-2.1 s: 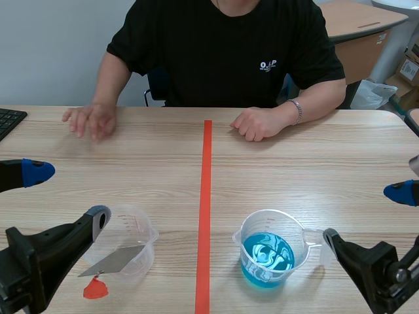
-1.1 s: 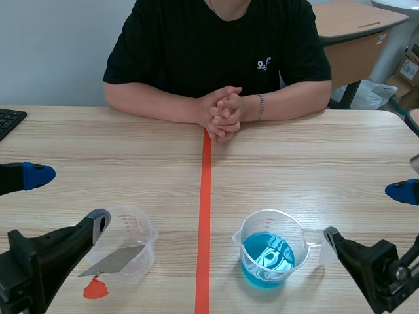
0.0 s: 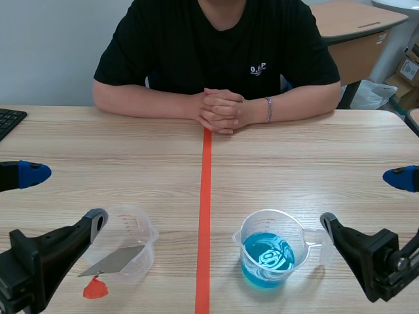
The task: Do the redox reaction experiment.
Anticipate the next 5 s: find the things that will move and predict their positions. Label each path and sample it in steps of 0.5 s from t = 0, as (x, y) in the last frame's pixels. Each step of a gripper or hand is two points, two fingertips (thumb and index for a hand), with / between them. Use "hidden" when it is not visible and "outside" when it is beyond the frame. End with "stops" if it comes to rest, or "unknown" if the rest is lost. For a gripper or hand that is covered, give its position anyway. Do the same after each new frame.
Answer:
robot's left gripper: (47, 176)/(98, 210) outside/(45, 215) outside outside outside outside outside outside outside outside outside
robot's right gripper: (328, 216)/(387, 178) (328, 212)/(387, 174) (300, 205)/(353, 155) (221, 210)/(263, 140) (138, 281)/(170, 181) outside/(132, 224) outside/(100, 239) (71, 313)/(86, 258) (74, 302)/(83, 268) (81, 282)/(82, 279) (85, 212)/(86, 209)

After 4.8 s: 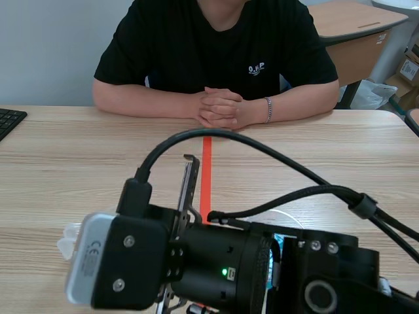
metal plate with red tab: hidden (118, 213) (118, 182) (157, 148) (215, 135) (249, 149) (280, 167) (296, 174) (297, 177) stops
hand on the left: (228, 91)/(238, 112) (228, 91)/(238, 112) outside outside (228, 91)/(238, 112) (228, 91)/(238, 112) (237, 92)/(236, 111) (231, 93)/(230, 121) (224, 65)/(224, 93) (208, 12)/(226, 17) (198, 0)/(221, 0)
hand on the right: (205, 88)/(201, 100) (205, 88)/(201, 100) outside outside (205, 88)/(202, 100) (205, 88)/(201, 100) (205, 85)/(195, 100) (213, 87)/(196, 106) (209, 85)/(205, 104) (203, 96)/(208, 105) (202, 100)/(208, 106)
robot's left gripper: outside outside outside outside outside outside outside outside outside outside (15, 206)/(15, 206)
robot's right gripper: (95, 235)/(95, 233) (88, 189)/(89, 186) (85, 135)/(87, 132) (131, 85)/(133, 83) (221, 72)/(223, 70) (252, 93)/(254, 91) (289, 109)/(290, 107) (310, 119)/(311, 117) (310, 123)/(311, 120) (310, 124)/(311, 122) (308, 126)/(310, 124)

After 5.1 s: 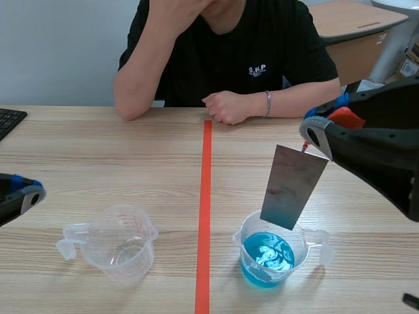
metal plate with red tab: (297, 179) (297, 181) (296, 183) (296, 185) (295, 186) (296, 186) (295, 186) (295, 185) (294, 186) (294, 198) (287, 222)
hand on the left: (196, 0)/(219, 0) (210, 26)/(226, 36) (224, 53)/(232, 73) (238, 79)/(238, 109) (243, 98)/(239, 114) (243, 102)/(239, 115) stops
hand on the right: (202, 100)/(208, 106) (202, 94)/(205, 104) (201, 88)/(202, 102) (201, 82)/(199, 100) (204, 97)/(199, 104) (205, 100)/(199, 106) stops
robot's left gripper: (35, 189)/(35, 189) (133, 163)/(133, 163) (191, 176)/(191, 176) (231, 198)/(231, 198) (241, 198)/(241, 198) (240, 198)/(240, 198) (235, 196)/(235, 196) (149, 150)/(149, 150) (52, 185)/(52, 185) outside outside
robot's right gripper: (308, 126)/(310, 124) (305, 136)/(307, 134) (305, 136)/(307, 134) (305, 136)/(307, 134) (305, 136)/(307, 134) (305, 136)/(307, 134) (305, 136)/(307, 133) (305, 135)/(306, 133) (305, 135)/(306, 133) (307, 153)/(308, 151) (294, 191)/(295, 188)

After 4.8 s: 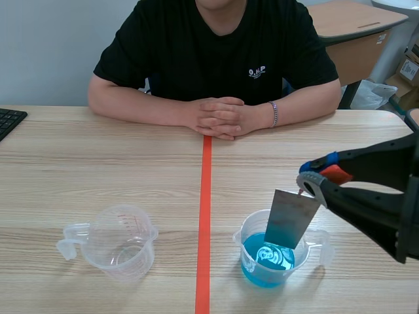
metal plate with red tab: (296, 213) (274, 236) (273, 234) (273, 234) (273, 234) (277, 226) (283, 208) (290, 185) (293, 173) (292, 179) (289, 180)
hand on the right: (206, 100)/(200, 107) (206, 100)/(200, 107) (206, 100)/(200, 107) (206, 100)/(200, 107) (206, 100)/(200, 107) (206, 100)/(200, 106) (200, 91)/(194, 105) (199, 94)/(196, 108) (199, 100)/(199, 112) stops
robot's right gripper: (306, 176)/(307, 174) (280, 205)/(281, 203) (280, 205)/(281, 203) (280, 205)/(281, 203) (280, 205)/(281, 203) (283, 198)/(284, 196) (294, 176)/(294, 174) (312, 132)/(313, 130) (308, 120)/(309, 118) (307, 126)/(308, 124) (302, 124)/(303, 122)

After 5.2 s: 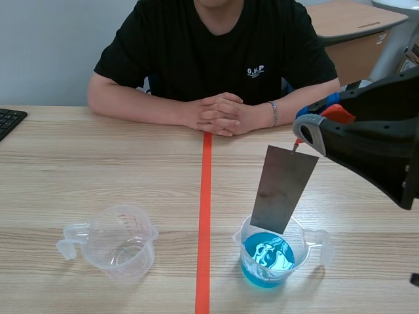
robot's left gripper: outside outside (52, 199)/(52, 199) (140, 177)/(140, 177) (205, 185)/(205, 185) (215, 194)/(215, 194) (224, 195)/(224, 195) (226, 194)/(226, 194) (220, 193)/(220, 193) (127, 168)/(127, 168) (18, 214)/(18, 214)

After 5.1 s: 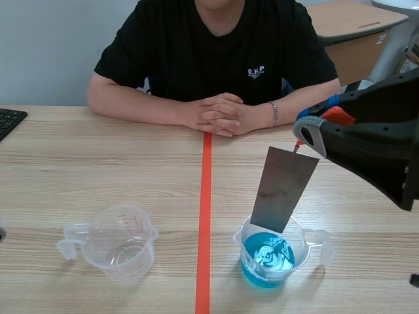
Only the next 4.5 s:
metal plate with red tab: (289, 181) (286, 200) (283, 219) (280, 238) (280, 235) (280, 234) (283, 229) (287, 223) (294, 209) (294, 187)
robot's right gripper: (302, 127)/(303, 125) (304, 134)/(305, 132) (303, 164)/(304, 162) (290, 211)/(291, 209) (292, 205)/(293, 203) (292, 205)/(293, 203) (292, 205)/(293, 203) (292, 202)/(293, 200) (308, 172)/(309, 170) (314, 144)/(315, 141)

